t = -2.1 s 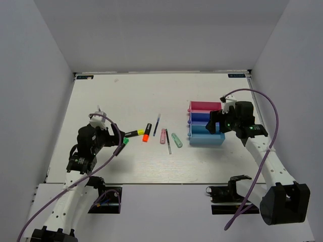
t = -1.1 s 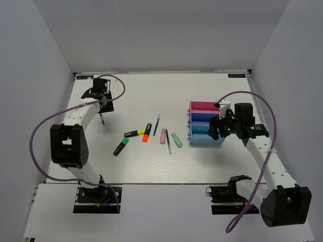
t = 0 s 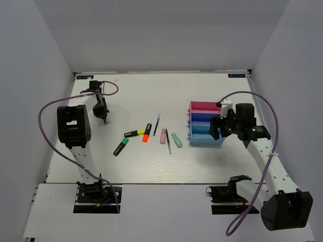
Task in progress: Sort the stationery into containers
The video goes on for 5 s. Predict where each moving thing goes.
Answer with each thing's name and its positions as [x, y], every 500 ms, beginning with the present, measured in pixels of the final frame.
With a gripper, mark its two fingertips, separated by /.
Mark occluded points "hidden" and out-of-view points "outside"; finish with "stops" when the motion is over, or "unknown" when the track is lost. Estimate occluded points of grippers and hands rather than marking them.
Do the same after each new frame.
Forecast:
purple pen: [103, 114] [135, 104] [187, 89] [204, 94] [205, 95] [204, 96] hidden hidden hidden hidden hidden
yellow highlighter: [134, 133] [134, 133] [134, 133] [134, 133] [134, 133] [134, 133] [134, 133] [134, 133] [134, 133] [132, 131] [125, 126]
robot's left gripper: [104, 118]/[104, 118] [139, 101]/[139, 101] [183, 93]/[184, 94] [201, 99]/[201, 100] [203, 100]/[203, 100] [200, 102]/[201, 103] [198, 102]/[201, 106] [188, 98]/[188, 98] [152, 114]/[158, 117] [155, 121]/[159, 122] [155, 121]/[156, 121]
robot's right gripper: [209, 132]/[221, 125] [214, 128]/[214, 128] [211, 130]/[211, 130] [212, 129]/[212, 129] [213, 129]/[213, 129] [213, 129]/[213, 128] [213, 129]/[214, 128] [213, 129]/[215, 127] [212, 130]/[212, 130] stops

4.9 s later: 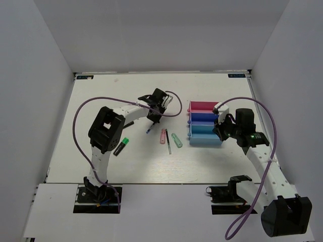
blue pen: [153, 124] [163, 117] [197, 98] [204, 100] hidden hidden hidden hidden hidden hidden hidden
dark green pen: [168, 142] [168, 142] [168, 142] [168, 142] [168, 142] [168, 142] [168, 142] [168, 142] [168, 142] [168, 140] [165, 125]
yellow highlighter: [125, 126] [124, 125] hidden [111, 131] stops
pink translucent correction tape: [163, 136] [163, 136] [163, 136] [163, 136] [163, 136] [163, 136] [163, 136] hidden [163, 136] [153, 140] [151, 140]
robot's left gripper: [156, 121]/[156, 121] [167, 114]/[167, 114] [202, 94]/[203, 95] [210, 97]/[210, 97] [206, 96]/[209, 101] [176, 92]/[180, 94] [105, 145]/[118, 144] [101, 145]/[113, 142] stops
robot's right gripper: [213, 130]/[213, 130] [213, 129]/[213, 129] [213, 129]/[213, 129] [214, 129]/[214, 129] [214, 129]/[215, 128] [202, 139]/[211, 129] [171, 143]/[174, 140] [166, 146]/[170, 143] [166, 143]/[170, 141] [169, 140]/[169, 140] [167, 132]/[167, 132]

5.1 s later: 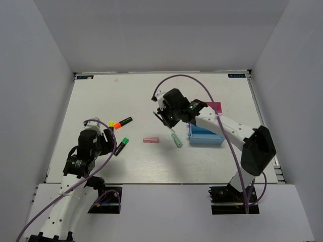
dark green pen: [164, 122] hidden hidden [204, 105] [205, 111] [205, 111] [205, 111] [205, 111] [205, 111] hidden hidden
yellow highlighter: [111, 131] [111, 131] [111, 131] [111, 131] [111, 131] [111, 131] [111, 131] [111, 130] [115, 129] [149, 121] [183, 114]
robot's left gripper: [103, 145]/[115, 142] [103, 145]/[116, 142] [104, 145]/[116, 142] [104, 146]/[117, 143] [104, 146]/[117, 143] [105, 145]/[113, 143] [105, 129]/[114, 128] [108, 134]/[113, 134] [110, 133]/[115, 133] [156, 117]/[160, 119] [191, 112]/[193, 115]
robot's right gripper: [165, 123]/[165, 123] [199, 98]/[199, 98] [208, 97]/[208, 97] [207, 105]/[207, 104] [208, 109]/[208, 103] [204, 103]/[209, 97] [197, 127]/[204, 119] [199, 128]/[206, 121] [201, 127]/[207, 120] [202, 127]/[208, 120] [213, 121]/[213, 121]

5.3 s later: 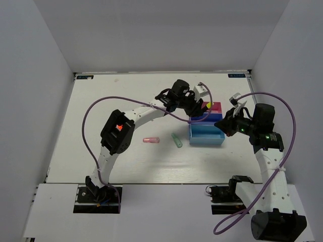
yellow highlighter: [203, 109] [203, 114] [202, 119] [202, 123] [202, 124] [202, 124] [202, 124] [202, 124] [202, 124] [202, 124] hidden
orange highlighter: [125, 124] [126, 123] [126, 123] [126, 123] [126, 122] [127, 122] [169, 119] [198, 118] [203, 117] [203, 122] [203, 122]
robot's left gripper: [201, 111]/[203, 114] [200, 109]/[205, 117] [180, 106]/[186, 113] [127, 115]/[137, 120] [124, 120]/[132, 126] [124, 122]/[127, 124] [169, 118]/[172, 122] [202, 118]/[203, 122] [206, 111]/[208, 116] [204, 110]/[208, 117] [134, 103]/[149, 107]
robot's right gripper: [215, 123]/[215, 123] [216, 123]/[216, 123] [210, 129]/[221, 121] [208, 130]/[215, 126] [208, 130]/[215, 126] [208, 130]/[215, 126] [211, 128]/[211, 128] [211, 129]/[211, 129] [212, 129]/[212, 129] [210, 130]/[213, 128] [200, 135]/[201, 133]

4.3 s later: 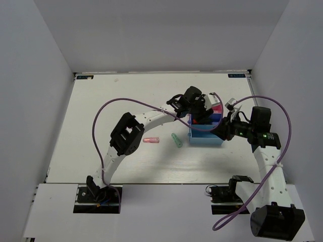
robot's left gripper: [204, 110]/[208, 118] [183, 109]/[184, 110] [97, 138]/[114, 135] [82, 142]/[99, 135] [78, 144]/[95, 136] [77, 145]/[94, 137] [77, 145]/[94, 137] [77, 145]/[94, 137] [76, 145]/[92, 137] stops
robot's right gripper: [211, 130]/[213, 128] [208, 133]/[208, 133] [168, 141]/[168, 130] [136, 142]/[131, 132] [129, 148]/[121, 138] [126, 147]/[120, 140] [136, 154]/[130, 148] [131, 154]/[127, 146] [132, 153]/[131, 145] [131, 150]/[131, 145] [133, 151]/[133, 148]

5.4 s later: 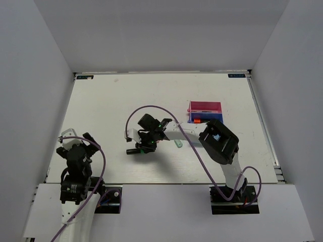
green highlighter: [137, 151] [142, 144] [168, 129] [198, 119] [208, 118] [206, 118] stops
robot's left gripper: [74, 146]/[91, 138] [74, 146]/[91, 138] [78, 146]/[95, 138] [84, 144]/[100, 138] [86, 144]/[102, 138] [97, 141]/[113, 138] [130, 137]/[131, 137] [154, 128]/[161, 134] [144, 139]/[148, 148] [149, 133]/[153, 143] [150, 138]/[151, 142]
robot's right gripper: [145, 152]/[145, 148] [151, 145]/[151, 141] [172, 127]/[173, 123] [208, 125]/[210, 121] [215, 124]/[216, 121] [214, 119]/[215, 114] [214, 118]/[214, 118] [199, 133]/[203, 128] [198, 136]/[202, 130] [199, 135]/[204, 129] [201, 135]/[207, 127]

